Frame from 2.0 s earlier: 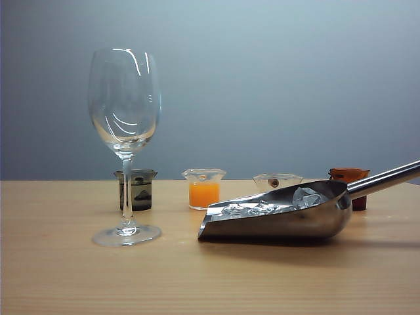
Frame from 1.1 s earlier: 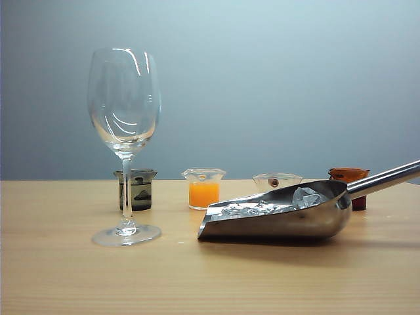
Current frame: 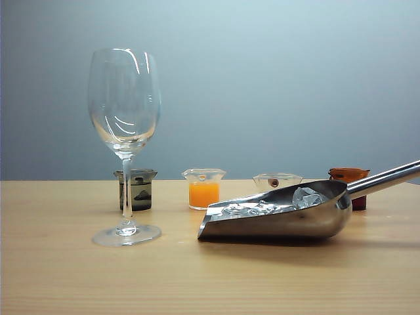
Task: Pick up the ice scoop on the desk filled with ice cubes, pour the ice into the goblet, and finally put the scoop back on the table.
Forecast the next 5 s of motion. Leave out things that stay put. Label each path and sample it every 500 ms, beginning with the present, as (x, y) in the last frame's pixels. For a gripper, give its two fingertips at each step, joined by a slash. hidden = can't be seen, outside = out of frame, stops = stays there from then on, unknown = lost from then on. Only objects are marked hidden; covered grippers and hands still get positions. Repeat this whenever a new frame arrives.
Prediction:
robot's right gripper: outside (416, 58)/(418, 60) (404, 97)/(406, 100) (390, 109)/outside (397, 135)/outside (382, 149)/outside (368, 152)/(404, 214) (355, 148)/(389, 207) (361, 153)/(389, 202) (365, 156)/(391, 200) (364, 163)/(389, 207)

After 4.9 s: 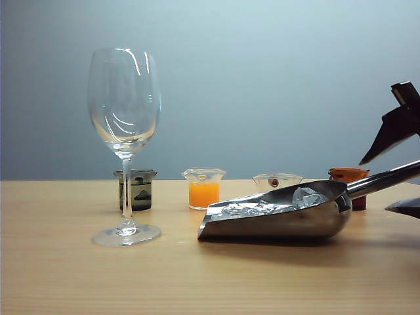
metal ice scoop: (299, 210) (299, 210) (299, 209) (300, 208) (298, 209) (297, 210) (296, 208) (294, 202) (292, 183) (290, 161) (285, 136)
clear ice cubes: (272, 209) (272, 209) (271, 208) (266, 210) (262, 212) (260, 213) (259, 210) (256, 205) (256, 184) (256, 160) (255, 134)
robot's right gripper: (365, 165)/(392, 210) (366, 171)/(386, 205) (369, 180)/(381, 201) (371, 182)/(376, 192) (371, 182)/(376, 191) (367, 183)/(372, 193) (369, 181)/(373, 191) (365, 176)/(369, 186) (361, 162)/(364, 172) (368, 147)/(370, 157) (358, 126)/(359, 136)

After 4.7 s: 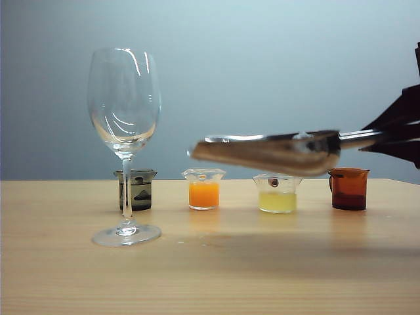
metal ice scoop: (289, 150) (282, 121) (275, 93) (269, 67) (264, 33) (260, 18) (241, 12) (232, 12) (229, 16) (221, 15) (222, 10)
clear ice cubes: (256, 148) (254, 120) (252, 93) (248, 68) (244, 35) (240, 20) (220, 15) (211, 15) (208, 19) (200, 18) (202, 15)
robot's right gripper: (362, 137)/(363, 147) (355, 120)/(356, 130) (345, 95)/(345, 104) (339, 74)/(338, 83) (334, 44)/(334, 53) (328, 26)/(329, 35) (307, 20)/(308, 29) (302, 21)/(303, 30) (297, 23)/(299, 32) (294, 25)/(295, 33) (294, 16)/(296, 25)

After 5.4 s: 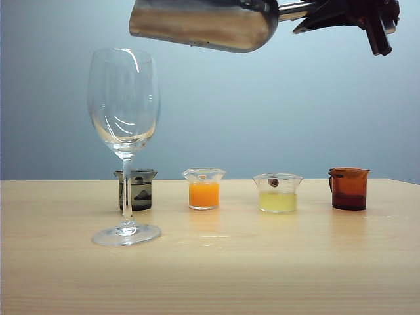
metal ice scoop: (224, 20) (223, 25) (223, 29) (216, 31) (223, 29) (223, 29) (223, 30) (223, 29) stops
clear ice cubes: (203, 25) (204, 31) (203, 36) (193, 39) (191, 40) (177, 48) (157, 64) (156, 76) (153, 78) (148, 80) (143, 85)
robot's right gripper: (294, 20)/(296, 28) (294, 22)/(296, 31) (292, 25)/(294, 34) (287, 27)/(289, 35) (290, 19)/(294, 27) (290, 19)/(294, 27) (290, 19)/(294, 27) (291, 19)/(294, 27) (291, 13)/(295, 22) stops

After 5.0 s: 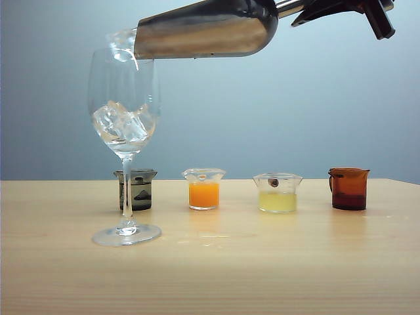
metal ice scoop: (225, 26) (225, 25) (227, 21) (229, 25) (230, 26) (230, 25) (233, 18) (235, 18) (283, 22) (378, 64) (419, 121)
clear ice cubes: (143, 85) (132, 98) (129, 106) (129, 106) (128, 106) (124, 100) stops
robot's right gripper: (291, 13)/(295, 22) (291, 13)/(295, 22) (291, 8)/(295, 16) (293, 9)/(297, 18) (293, 9)/(297, 18) (293, 9)/(297, 18) outside/(299, 4) outside/(300, 8) outside/(345, 2) (411, 17)/(419, 24) outside

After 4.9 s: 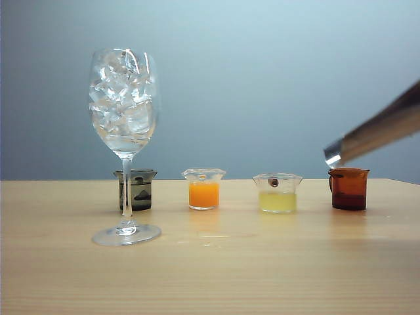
metal ice scoop: (419, 113) (419, 151) (419, 178) (419, 188) (419, 192) (419, 194) (419, 198) (419, 201) stops
robot's right gripper: outside outside outside outside outside outside outside outside outside (407, 0)/(409, 1) outside

